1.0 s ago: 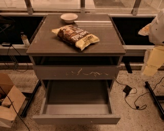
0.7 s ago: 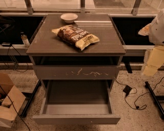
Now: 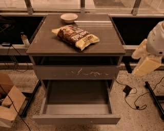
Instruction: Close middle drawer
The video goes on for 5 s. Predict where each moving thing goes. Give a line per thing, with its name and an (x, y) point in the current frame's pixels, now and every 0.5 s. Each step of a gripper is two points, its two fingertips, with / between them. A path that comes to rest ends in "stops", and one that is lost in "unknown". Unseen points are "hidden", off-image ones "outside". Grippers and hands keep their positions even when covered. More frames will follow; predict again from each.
grey drawer: (77, 102) (77, 102) (77, 102) (77, 102) (77, 102) (77, 102) (77, 102) (77, 102) (77, 102) (77, 100) (77, 97)
robot gripper: (133, 57)/(134, 74) (123, 85)/(124, 89) (122, 92)/(124, 96) (117, 100)/(117, 104) (108, 109)/(109, 113) (101, 117)/(102, 121) (99, 123)/(100, 126) (96, 125)/(97, 128) (94, 125)/(95, 128) (94, 125)/(95, 127) (94, 119)/(94, 122)

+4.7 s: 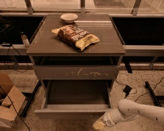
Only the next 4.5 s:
grey drawer: (77, 99) (77, 96) (77, 94) (77, 93) (77, 92) (77, 90) (77, 88) (77, 87) stops
robot gripper: (94, 124)/(95, 127) (93, 116)/(94, 119) (93, 108)/(94, 111) (93, 108)/(94, 111) (91, 106)/(92, 108) (89, 103)/(90, 105) (88, 96)/(88, 99) (86, 91)/(86, 95) (85, 89)/(83, 97) (85, 88)/(81, 99)

